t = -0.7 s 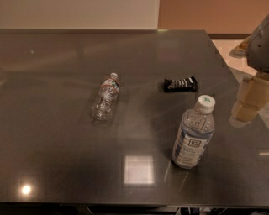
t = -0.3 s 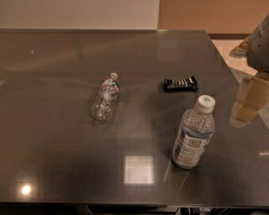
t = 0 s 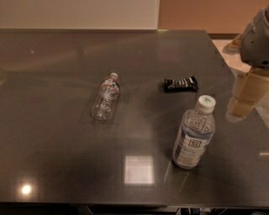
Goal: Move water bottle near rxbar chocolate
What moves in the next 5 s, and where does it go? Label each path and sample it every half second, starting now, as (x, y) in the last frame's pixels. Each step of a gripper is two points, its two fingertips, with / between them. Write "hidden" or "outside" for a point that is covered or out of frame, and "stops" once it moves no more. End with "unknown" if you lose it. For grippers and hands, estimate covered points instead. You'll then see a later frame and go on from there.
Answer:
robot gripper: (223, 51)/(232, 121) (197, 47)/(213, 109) (170, 45)/(192, 102) (142, 46)/(171, 97) (117, 52)/(155, 96) (100, 59)/(145, 97) (92, 68)/(142, 99) (85, 77)/(140, 100) (84, 85)/(138, 102) (88, 93)/(134, 106) (96, 97)/(129, 105)

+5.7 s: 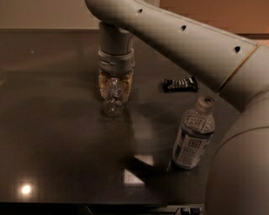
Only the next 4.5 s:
small clear water bottle: (114, 92) (119, 84) (126, 78) (134, 72) (141, 70) (148, 70) (154, 74) (154, 78) (153, 82) (144, 83)
robot gripper: (105, 99)/(124, 102) (110, 90)/(129, 94) (117, 83)/(136, 87) (125, 77)/(143, 82) (132, 75)/(150, 80) (139, 75)/(157, 80) (145, 79)/(163, 84) (144, 82)/(162, 89) (142, 85)/(162, 94) (132, 77)/(176, 95)

